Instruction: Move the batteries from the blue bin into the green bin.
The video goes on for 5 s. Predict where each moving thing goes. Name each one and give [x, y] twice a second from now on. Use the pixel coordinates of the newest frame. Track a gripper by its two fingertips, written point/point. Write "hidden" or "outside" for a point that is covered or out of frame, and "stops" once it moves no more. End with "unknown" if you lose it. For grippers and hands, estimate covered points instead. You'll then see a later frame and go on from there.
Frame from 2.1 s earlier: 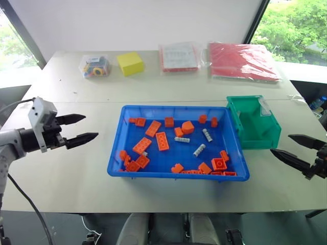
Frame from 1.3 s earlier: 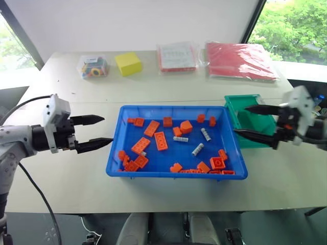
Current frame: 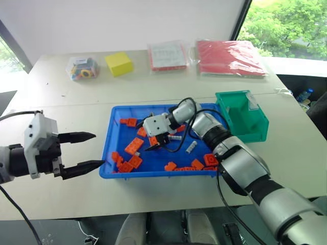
long orange brick: [134, 146] [132, 145] [131, 143] [129, 141] [129, 141] [129, 141] [127, 136] [126, 129] [136, 119] [147, 117] [147, 117]
left gripper: [96, 136]/[105, 161] [97, 133]/[106, 158] [97, 129]/[106, 154] [98, 125]/[107, 149] [96, 125]/[106, 149] [94, 124]/[104, 148] [94, 121]/[103, 145] [93, 119]/[103, 143] [95, 118]/[104, 141] [97, 120]/[105, 144] [98, 121]/[106, 145]
right gripper: [136, 128]/[144, 150] [135, 128]/[140, 149] [137, 128]/[137, 147] [138, 129]/[135, 146] [137, 128]/[134, 148] [132, 125]/[133, 147] [129, 124]/[131, 142] [127, 123]/[129, 133] [136, 115]/[135, 124] [144, 115]/[139, 133] [138, 133]/[135, 145]

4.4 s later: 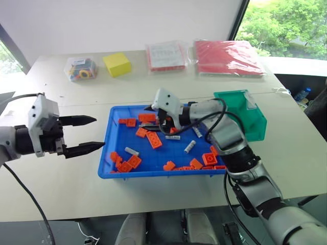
grey battery: [132, 152] [132, 152] [132, 152] [147, 134] [205, 95] [239, 119] hidden [237, 122] hidden hidden hidden
grey battery: [173, 137] hidden hidden hidden [177, 138] [176, 137] [176, 137] [178, 133] [182, 119] hidden hidden
left gripper: [97, 120]/[105, 143] [98, 121]/[106, 145] [99, 122]/[107, 145] [101, 122]/[109, 146] [110, 119]/[117, 143] [119, 112]/[125, 136] [120, 111]/[126, 134] [120, 110]/[127, 134] [121, 109]/[127, 133] [123, 108]/[129, 132] [125, 107]/[132, 130]
right gripper: [144, 109]/[139, 127] [139, 132]/[135, 145] [131, 141]/[129, 149] [144, 130]/[143, 135] [202, 91]/[200, 95] [224, 109]/[219, 116] [193, 121]/[183, 138] [179, 129]/[174, 142] [183, 120]/[182, 126] [186, 126]/[187, 139] [189, 132]/[192, 151]

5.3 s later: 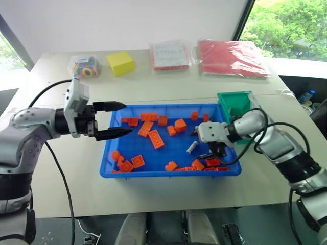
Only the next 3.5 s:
grey battery: [192, 147] [213, 126] [239, 100] hidden hidden [228, 112] stops
grey battery: [199, 132] [201, 132] [202, 132] [200, 132] [199, 132] [197, 133] [192, 133] [218, 116]
left gripper: [127, 106]/[133, 130] [126, 107]/[133, 130] [127, 106]/[133, 129] [129, 104]/[135, 127] [126, 103]/[133, 126] [126, 100]/[134, 123] [126, 98]/[135, 121] [127, 96]/[136, 119]
right gripper: [190, 135]/[195, 158] [210, 120]/[213, 133] [237, 99]/[236, 102] [214, 107]/[205, 117] [207, 119]/[197, 128] [197, 127]/[191, 137] [191, 131]/[189, 138] [219, 117]/[217, 120]

